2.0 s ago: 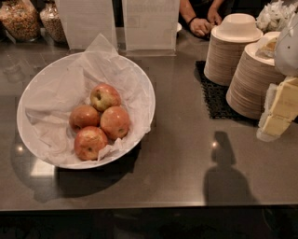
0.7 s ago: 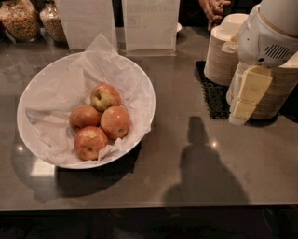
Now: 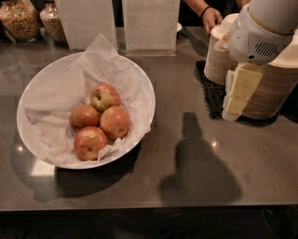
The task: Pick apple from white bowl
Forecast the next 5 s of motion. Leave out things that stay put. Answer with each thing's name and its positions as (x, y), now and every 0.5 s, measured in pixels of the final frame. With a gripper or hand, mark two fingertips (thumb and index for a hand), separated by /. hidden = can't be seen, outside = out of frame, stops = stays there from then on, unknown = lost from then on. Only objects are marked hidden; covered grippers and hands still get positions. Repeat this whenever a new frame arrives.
robot gripper with yellow fingers: (230, 118)/(216, 47) (232, 127)/(224, 50) (235, 129)/(230, 52) (214, 127)/(203, 45) (175, 133)/(116, 28) (162, 127)/(97, 25) (131, 116)/(58, 26) (115, 112)/(44, 33) (115, 123)/(49, 45) (119, 134)/(62, 54) (118, 133)/(71, 51)
human hand on the left: (221, 21)/(215, 31) (224, 15)/(218, 24) (199, 29)/(192, 38) (195, 36)/(190, 44) outside (238, 27)/(233, 33) (238, 13)/(235, 21) outside outside (190, 56)/(185, 63) outside
human hand on the right: (240, 15)/(245, 19) (236, 6)/(240, 11) (242, 6)/(249, 10) outside (212, 25)/(216, 27) (229, 21)/(234, 24) outside outside outside outside outside

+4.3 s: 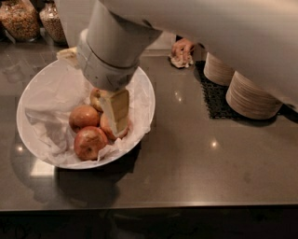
robot gripper with yellow fingers: (120, 134)/(59, 55) (119, 133)/(68, 52) (118, 132)/(78, 48) (117, 131)/(85, 47) (116, 131)/(86, 48) (116, 132)/(88, 50) (110, 130)/(80, 48) (101, 128)/(67, 45) (105, 133)/(73, 49) (117, 142)/(96, 63) (121, 146)/(105, 67)
human hand on the left: (190, 56)/(185, 63) outside outside outside outside outside outside outside outside outside (234, 11)/(229, 18)

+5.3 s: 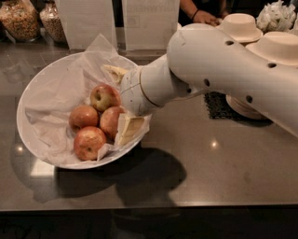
red and green apple: (105, 98) (105, 98) (105, 98) (105, 98) (105, 98) (105, 98) (105, 98) (105, 98) (105, 98) (104, 98) (97, 97)
robot gripper with yellow fingers: (121, 145)/(103, 67) (120, 144)/(103, 70) (119, 144)/(103, 71) (119, 143)/(105, 70) (119, 143)/(108, 70) (118, 143)/(113, 71) (116, 144)/(114, 74) (115, 146)/(114, 78) (115, 144)/(115, 84) (116, 142)/(117, 91) (118, 131)/(119, 93)
human hand on the left: (219, 21)/(215, 26) (220, 21)/(215, 27) (224, 24)/(218, 30) (226, 20)/(221, 26) outside outside outside outside outside outside outside

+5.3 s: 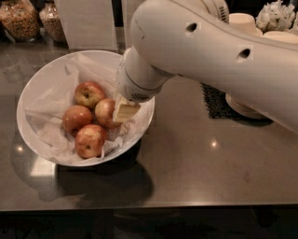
robot gripper with yellow fingers: (119, 121)/(120, 94) (122, 86)/(122, 81) (121, 85)/(121, 80) (121, 86)/(121, 79) (122, 101)/(121, 64) (121, 118)/(117, 45) (113, 125)/(106, 34) (105, 128)/(98, 39) (105, 130)/(98, 42) (109, 132)/(102, 51) (112, 131)/(105, 52)

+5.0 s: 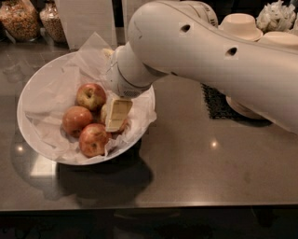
pale red and yellow apple: (114, 118) (112, 119) (110, 120) (108, 120) (109, 119) (109, 119) (110, 120) (108, 118) (104, 111) (101, 85) (105, 60)
red and green apple: (91, 97) (91, 98) (92, 98) (92, 98) (93, 98) (93, 98) (92, 101) (89, 100) (82, 99) (98, 113) (105, 116)
orange-red apple: (77, 121) (76, 121) (75, 121) (74, 120) (74, 119) (73, 119) (71, 119) (69, 120) (67, 121) (71, 120) (74, 117)
large red apple: (95, 140) (91, 141) (87, 141) (85, 141) stops
robot gripper with yellow fingers: (112, 131)/(105, 52) (111, 138)/(106, 61) (110, 144)/(107, 71) (109, 148)/(108, 76) (108, 147)/(111, 75) (109, 145)/(111, 80) (109, 141)/(111, 93) (108, 137)/(109, 96) (106, 129)/(105, 92) (105, 107)/(101, 69) (110, 84)/(103, 42)

